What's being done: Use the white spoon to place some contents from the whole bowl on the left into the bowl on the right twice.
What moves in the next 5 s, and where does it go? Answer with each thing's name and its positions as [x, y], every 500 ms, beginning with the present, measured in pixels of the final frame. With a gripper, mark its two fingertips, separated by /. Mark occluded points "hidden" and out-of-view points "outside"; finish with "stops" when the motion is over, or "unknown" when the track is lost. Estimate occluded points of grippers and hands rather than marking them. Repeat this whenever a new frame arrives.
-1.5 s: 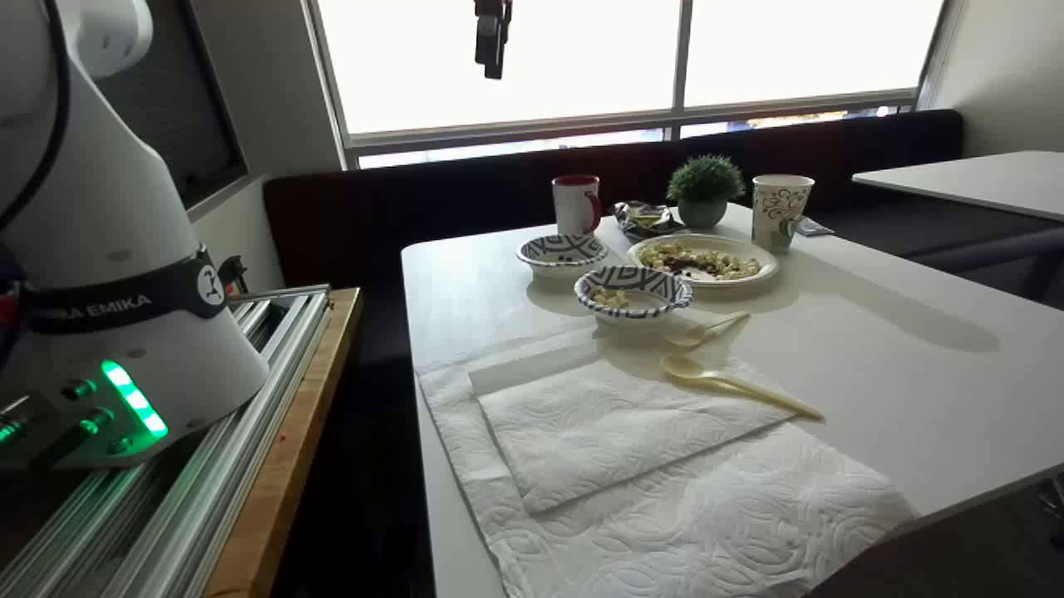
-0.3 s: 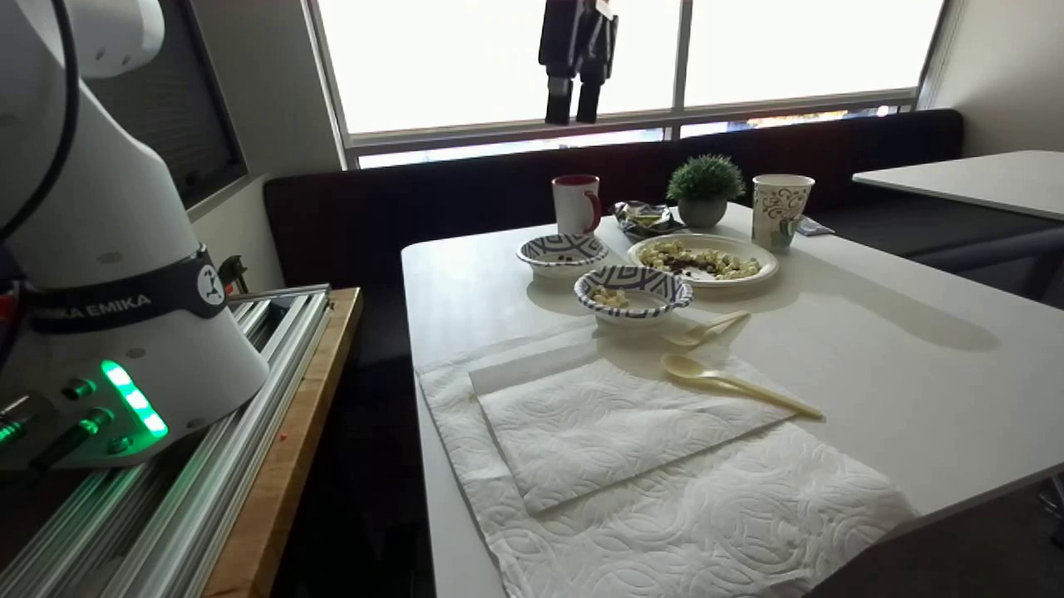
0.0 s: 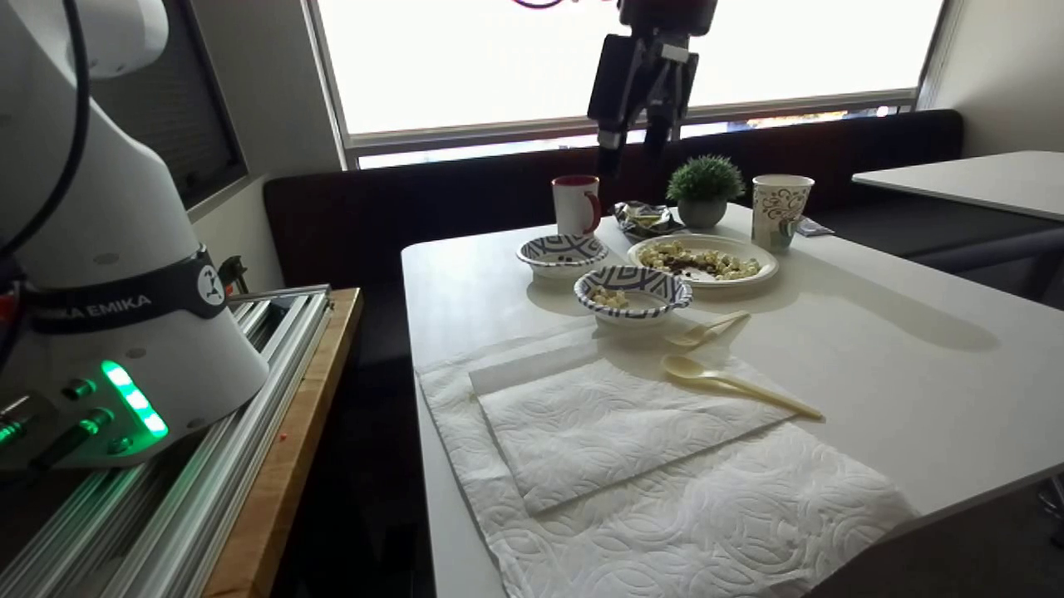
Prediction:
cream plastic spoon: [735, 385] [735, 385] [735, 385] [735, 385] [735, 385] [739, 376] [756, 345] [793, 278] [796, 238] [785, 238] [787, 243]
gripper: [611, 177]/[651, 168] [663, 275]/[710, 254] [664, 279]/[710, 258] [689, 330]/[731, 296] [713, 390]/[746, 358] [722, 377]/[731, 367] [731, 360]/[737, 354] [781, 281]/[786, 275] [785, 241]/[789, 235] [769, 244]/[773, 238] [772, 247]/[775, 241]

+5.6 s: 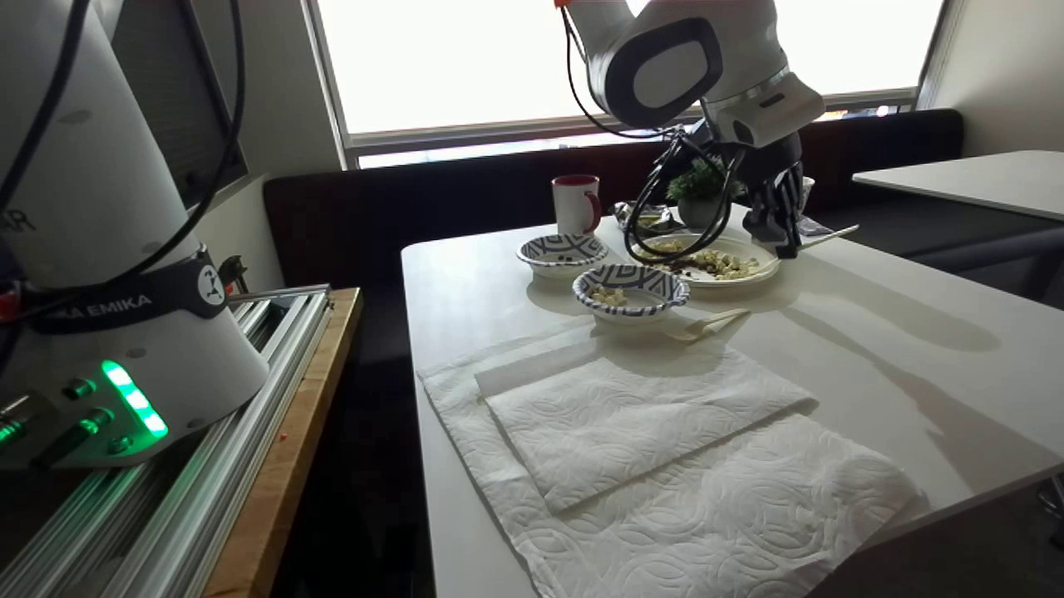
cream plastic spoon: [796, 248] [793, 249] [786, 248] [770, 249] [753, 251] [737, 253] [724, 255] [711, 256] [699, 257] [690, 255] [689, 245]
white paper plate with food: [703, 262] [703, 262] [703, 262] [695, 261] [687, 260] [678, 259] [669, 258] [659, 258] [650, 256] stops
gripper: [787, 254]/[790, 248] [782, 254]/[784, 249] [777, 253]/[779, 248] [757, 256]/[759, 251] [746, 254]/[748, 249] [737, 257]/[740, 252] [718, 259]/[722, 254] [707, 261]/[711, 257] [696, 261]/[700, 256] [687, 257]/[691, 253] [687, 250]/[691, 245]

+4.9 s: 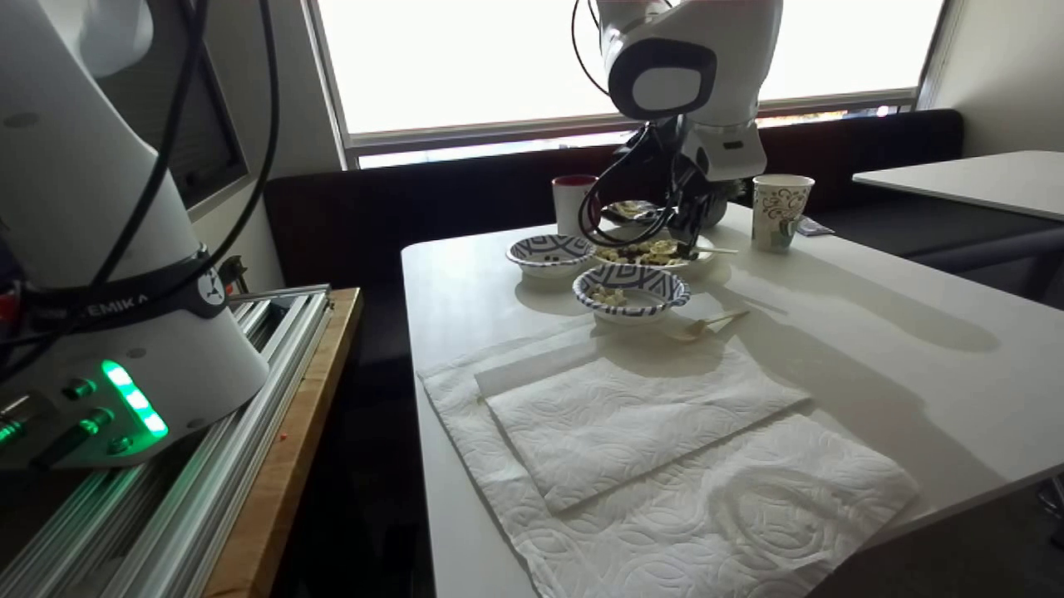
cream plastic spoon: [685, 251] [701, 228] [696, 215] [672, 234] [676, 234] [680, 234] [678, 207] [704, 196] [706, 203] [702, 212] [716, 218]
gripper: [683, 252]/[687, 247] [697, 233]/[701, 228] [693, 217]/[697, 212] [667, 239]/[670, 234] [661, 256]/[663, 254] [673, 240]/[675, 240] [668, 210]/[670, 209] [700, 191]/[703, 188] [702, 209]/[705, 205] [697, 217]/[700, 213] [721, 219]/[725, 215]

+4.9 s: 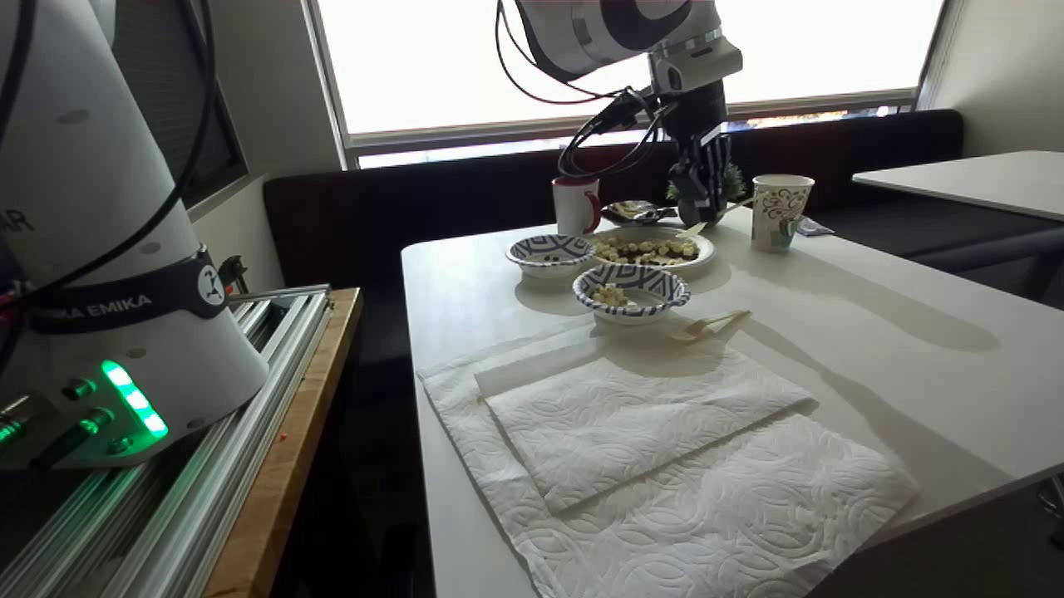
cream plastic spoon: [711, 218] [727, 218] [724, 224] [719, 230] [712, 231] [703, 233] [693, 235] [687, 235] [692, 221] [690, 208] [676, 214]
gripper: [710, 219]/[714, 215] [727, 217]/[731, 213] [720, 225]/[724, 221] [716, 230]/[719, 226] [708, 231]/[711, 228] [698, 231]/[701, 227] [689, 234]/[693, 230] [682, 233]/[686, 229] [693, 222]/[696, 218] [688, 211]/[691, 206] [666, 192]/[668, 187]

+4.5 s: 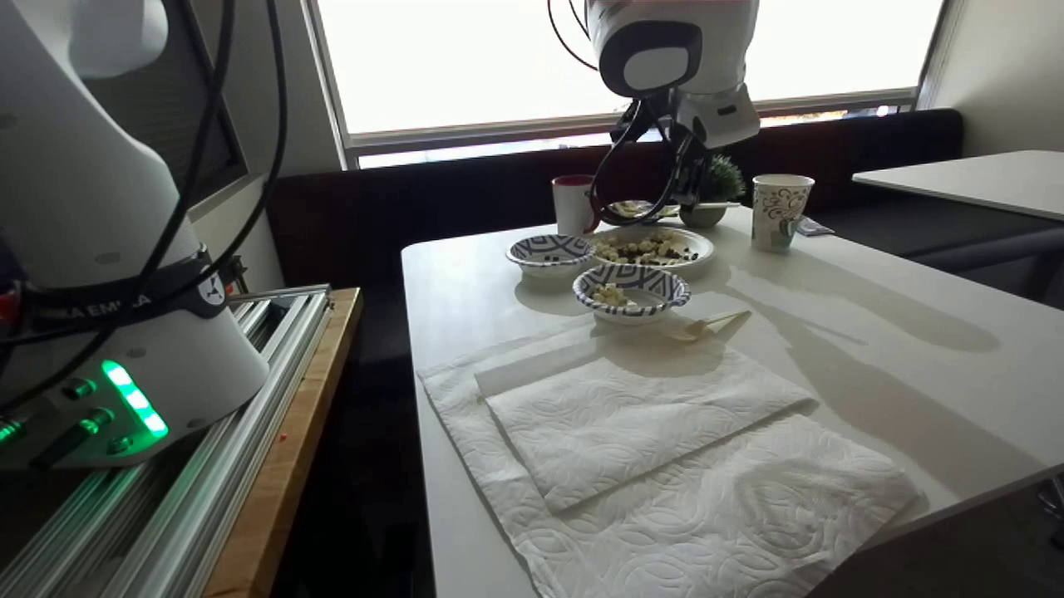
cream plastic spoon: [690, 208] [675, 214] [660, 221] [654, 231] [665, 236] [676, 224] [692, 196] [674, 192] [660, 221] [674, 277] [689, 341]
gripper: [687, 210]/[690, 205] [664, 191]/[667, 186] [652, 198]/[655, 194] [647, 232]/[650, 231] [666, 238]/[670, 238] [677, 225]/[681, 225] [692, 196]/[694, 195] [680, 188]/[683, 186] [639, 211]/[642, 209] [665, 279]/[667, 275] [685, 344]/[687, 339]

